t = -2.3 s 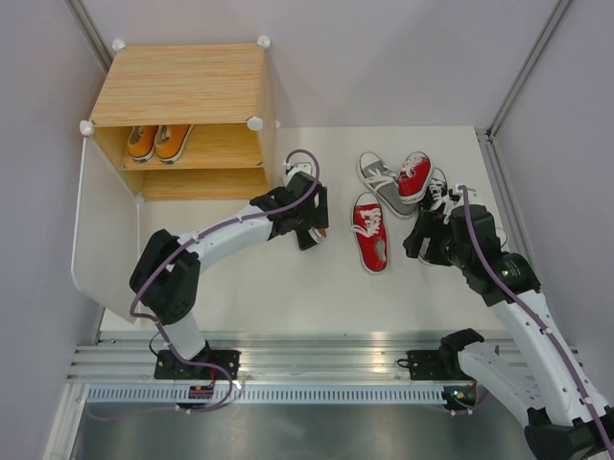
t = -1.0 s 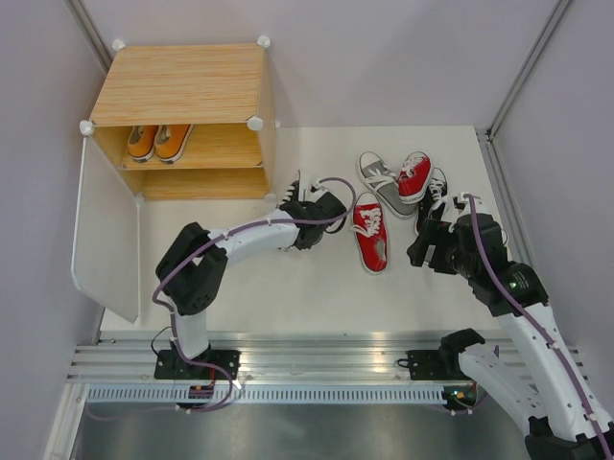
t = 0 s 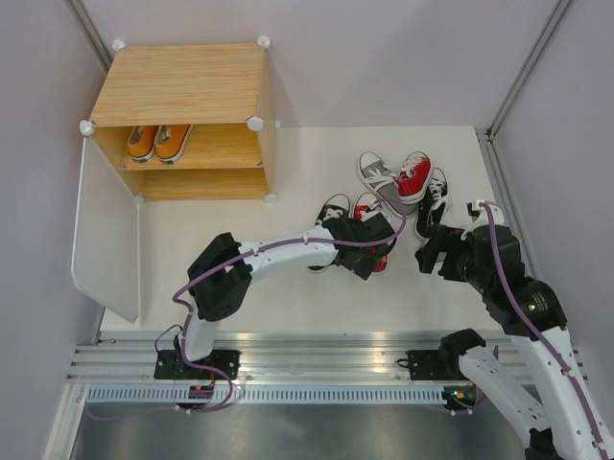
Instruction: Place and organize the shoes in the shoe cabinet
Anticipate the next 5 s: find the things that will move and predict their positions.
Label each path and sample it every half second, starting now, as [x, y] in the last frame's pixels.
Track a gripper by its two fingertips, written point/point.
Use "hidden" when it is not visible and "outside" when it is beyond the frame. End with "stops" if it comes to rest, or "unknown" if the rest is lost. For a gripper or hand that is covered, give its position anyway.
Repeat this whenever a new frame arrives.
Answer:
black sneaker with white laces: [327, 233] [327, 233] [327, 233] [327, 233] [326, 234] [316, 240] [301, 248] [296, 251] [296, 251] [295, 253] [292, 256]
robot's left gripper: [334, 250]/[359, 268] [326, 221]/[359, 233] [294, 243]/[324, 252] [310, 251]/[333, 258] [318, 253]/[320, 254] [307, 249]/[307, 249] [282, 258]/[282, 258] [283, 269]/[292, 270] [273, 271]/[285, 272] [277, 280]/[287, 281] [278, 280]/[278, 280]
robot's right gripper: [417, 253]/[449, 257] [422, 248]/[454, 253] [413, 245]/[444, 249] [407, 242]/[437, 246] [406, 244]/[436, 248] [406, 244]/[436, 248] [405, 248]/[435, 251] [403, 250]/[433, 253] stops

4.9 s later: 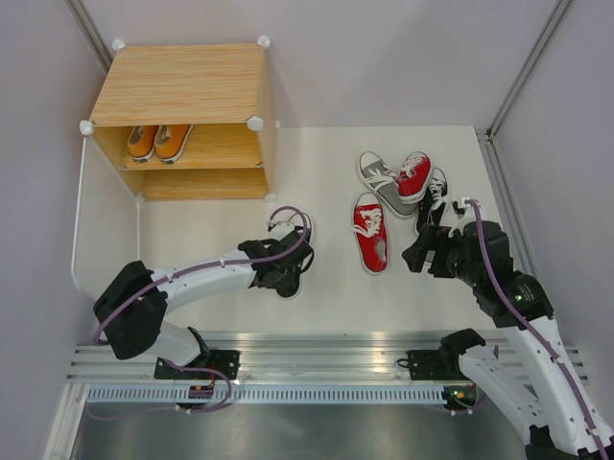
black sneaker with white laces: [294, 255] [275, 254] [252, 251] [225, 248] [211, 276] [209, 281] [212, 282] [225, 273] [251, 239] stops
robot's left gripper: [281, 282]/[281, 282] [258, 265]/[258, 265] [231, 250]/[231, 250] [210, 227]/[210, 227] [195, 203]/[195, 203] [202, 246]/[225, 239] [209, 276]/[231, 271] [232, 260]/[232, 260] [246, 228]/[261, 224] [259, 246]/[281, 247] [254, 262]/[270, 264]

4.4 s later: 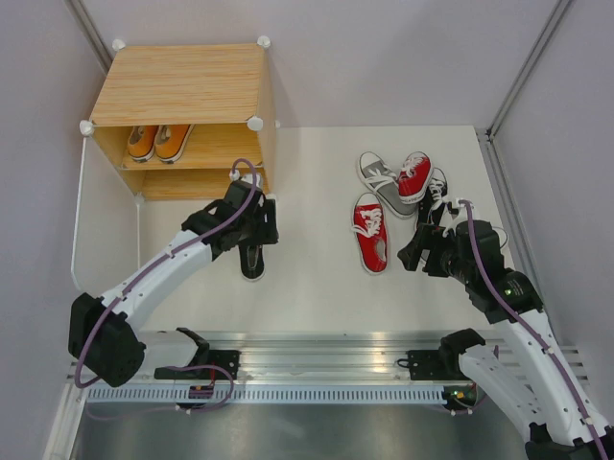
black sneaker with white laces: [251, 239] [250, 240] [248, 242] [247, 244] [246, 245] [242, 246] [225, 210] [219, 192] [218, 182] [217, 170] [218, 158]
robot's left gripper: [253, 236]/[276, 235] [252, 259]/[271, 261] [260, 266]/[261, 266] [257, 265]/[257, 265] [256, 270]/[263, 271] [260, 272]/[260, 272] [248, 241]/[248, 241] [234, 214]/[234, 214] [237, 203]/[237, 203] [239, 213]/[239, 213] [226, 180]/[226, 180]

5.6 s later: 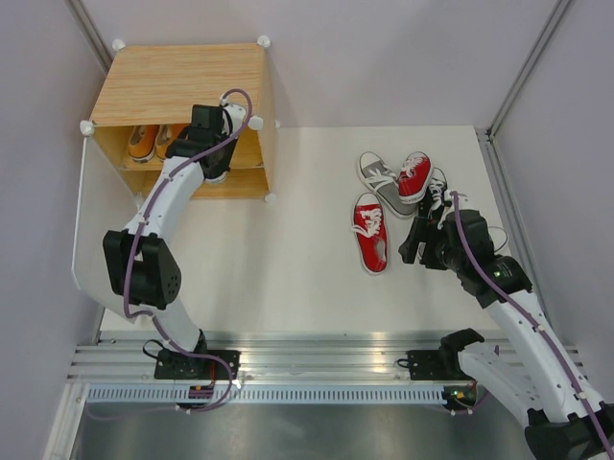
black sneaker with white laces: [220, 142] [221, 144] [223, 146] [224, 147] [224, 147] [224, 146] [221, 145] [213, 141] [207, 134] stops
robot's left gripper: [220, 160]/[224, 161] [212, 160]/[237, 168] [199, 144]/[228, 149] [191, 178]/[215, 175] [186, 168]/[208, 165] [199, 166]/[216, 167] [208, 162]/[208, 162] [199, 156]/[199, 156] [197, 146]/[197, 146] [198, 143]/[199, 143] [188, 140]/[207, 137]

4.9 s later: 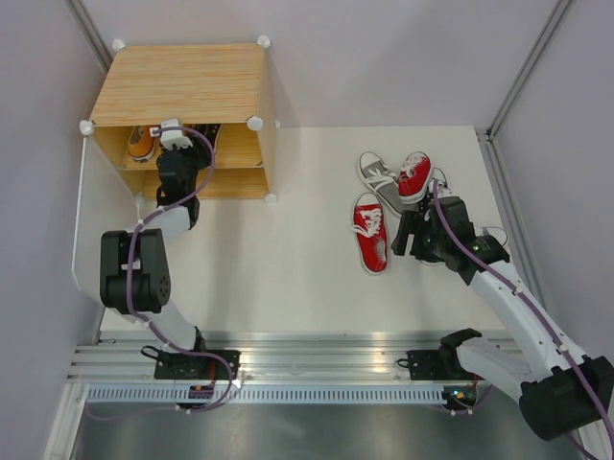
black sneaker with white laces: [432, 203] [432, 203] [432, 203] [434, 203] [437, 203] [443, 195] [425, 184] [332, 210] [314, 224] stops
robot's left gripper: [190, 142]/[206, 139] [181, 161]/[209, 153] [180, 212]/[211, 201] [177, 228]/[211, 219] [181, 230]/[215, 222] [184, 230]/[217, 223] [186, 230]/[219, 222] [194, 233]/[226, 226] [229, 248]/[259, 248] [281, 253]/[307, 261] [295, 242]/[314, 249]
robot's right gripper: [394, 245]/[423, 249] [401, 237]/[431, 241] [421, 205]/[450, 216] [431, 195]/[453, 207] [437, 199]/[437, 199] [456, 186]/[456, 186] [433, 169]/[433, 169] [330, 200]/[330, 200] [301, 205]/[325, 216] [355, 193]/[387, 205] [407, 216]/[441, 229]

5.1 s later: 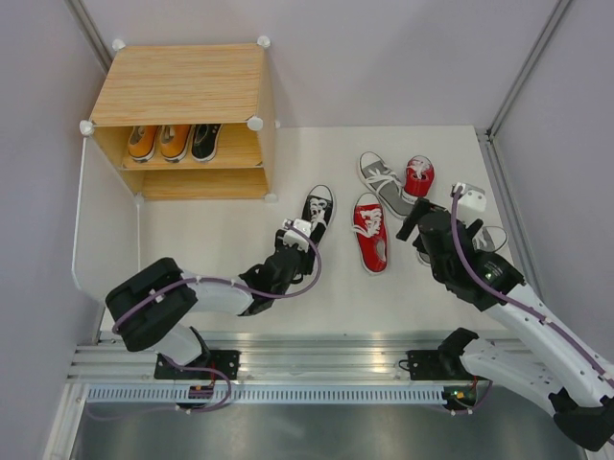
black sneaker with white laces: [314, 223] [312, 224] [308, 226] [287, 212] [247, 220] [232, 211] [227, 194] [223, 189] [228, 173] [228, 154] [233, 140]
robot's left gripper: [296, 241]/[314, 248] [304, 244]/[309, 245] [299, 239]/[300, 239] [275, 229]/[275, 229] [236, 240]/[236, 240] [223, 222]/[223, 222] [218, 190]/[218, 190] [210, 189]/[210, 189] [221, 169]/[221, 169] [218, 152]/[219, 152] [227, 139]/[227, 139]
robot's right gripper: [408, 219]/[442, 232] [409, 225]/[445, 237] [411, 227]/[447, 238] [411, 226]/[447, 236] [411, 224]/[447, 234] [411, 223]/[447, 232] [422, 223]/[458, 233] stops

